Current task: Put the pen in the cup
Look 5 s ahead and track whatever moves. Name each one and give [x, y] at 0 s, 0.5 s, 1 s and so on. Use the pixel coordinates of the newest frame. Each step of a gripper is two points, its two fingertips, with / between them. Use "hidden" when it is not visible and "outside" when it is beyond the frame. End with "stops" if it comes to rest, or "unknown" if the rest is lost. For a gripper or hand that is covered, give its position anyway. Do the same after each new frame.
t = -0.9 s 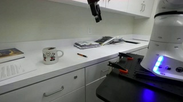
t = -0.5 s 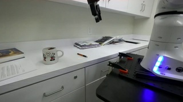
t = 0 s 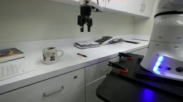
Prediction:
orange and black pen: [82, 55] [82, 55] [82, 55] [82, 55] [80, 53] [74, 46] [73, 42] [64, 41] [53, 40] [42, 40] [45, 45]
gripper: [89, 32]/[82, 32] [84, 43]/[77, 44] [83, 50]/[78, 52] [82, 54]/[80, 55] [79, 54]/[78, 54] [73, 46]/[72, 46] [71, 42]/[71, 42] [65, 41]/[65, 41] [50, 34]/[50, 33] [42, 39]/[41, 38] [45, 42]/[44, 42]

